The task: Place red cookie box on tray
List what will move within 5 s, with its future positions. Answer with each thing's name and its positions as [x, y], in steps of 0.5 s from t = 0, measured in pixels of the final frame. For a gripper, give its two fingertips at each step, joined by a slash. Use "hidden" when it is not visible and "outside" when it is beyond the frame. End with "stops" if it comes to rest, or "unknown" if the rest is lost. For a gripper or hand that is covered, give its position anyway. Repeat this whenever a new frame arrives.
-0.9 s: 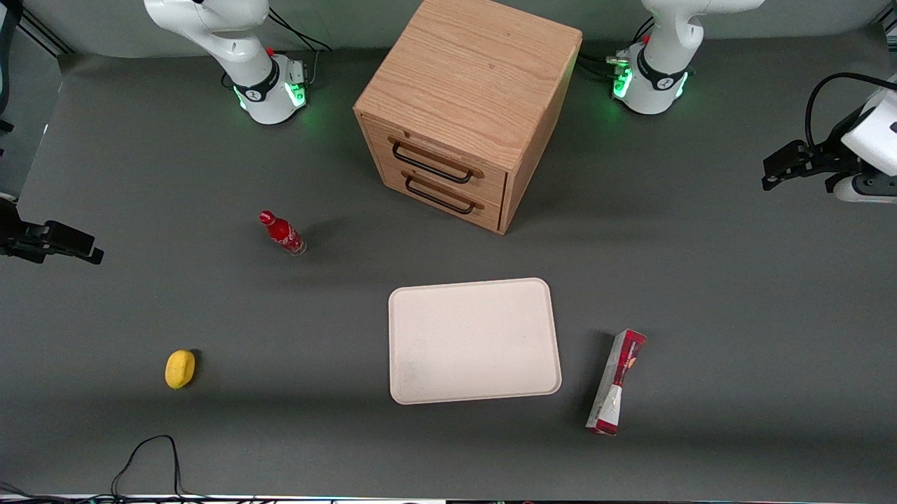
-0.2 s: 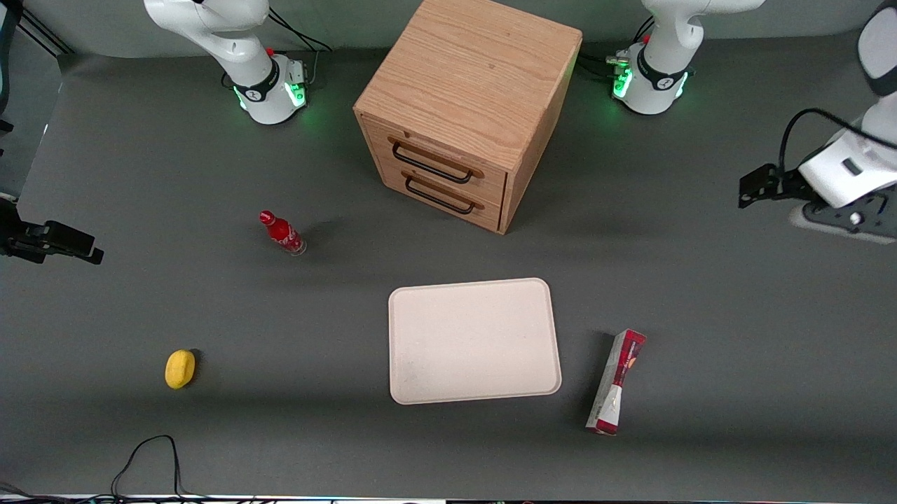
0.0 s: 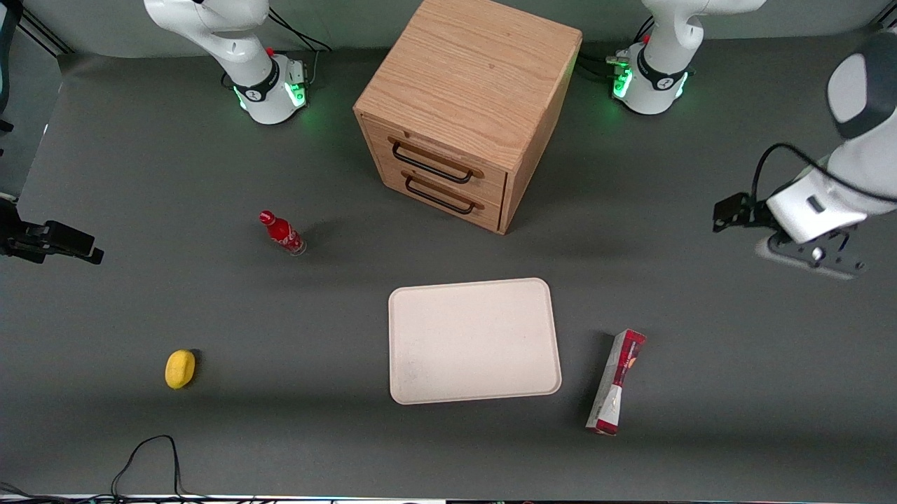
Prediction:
red cookie box: [615, 382] [615, 382] [615, 382] [615, 382] [621, 381] [646, 335] [604, 301] [546, 325] [539, 329] stops
gripper: [716, 228]/[768, 242] [656, 303]/[702, 315] [597, 361]/[640, 369] [604, 375]/[633, 379] [618, 378]/[619, 379] [649, 334]/[651, 334] [605, 293]/[606, 292] [541, 319]/[543, 319] [532, 328]/[534, 328] [534, 330]/[539, 329] [553, 333]/[592, 328]

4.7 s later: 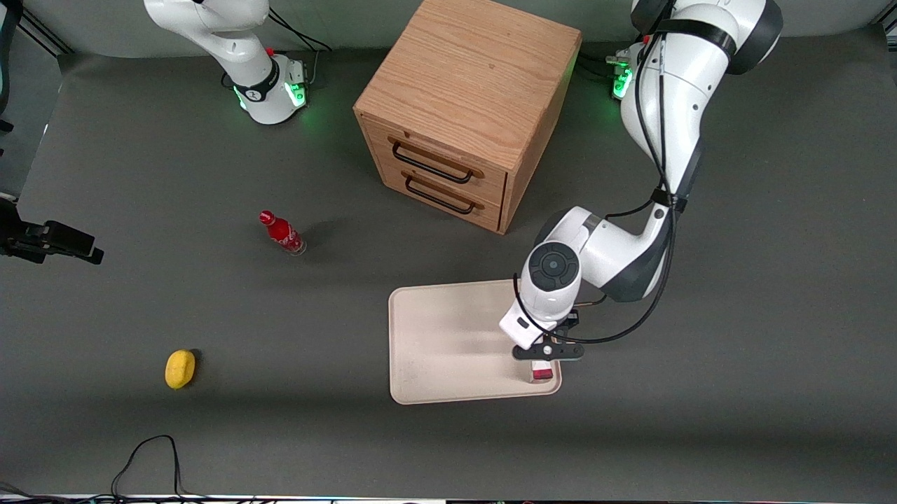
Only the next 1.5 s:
gripper: [529, 331]/[549, 330] [611, 312]/[663, 305] [699, 231]/[757, 226] [733, 194]/[791, 197]

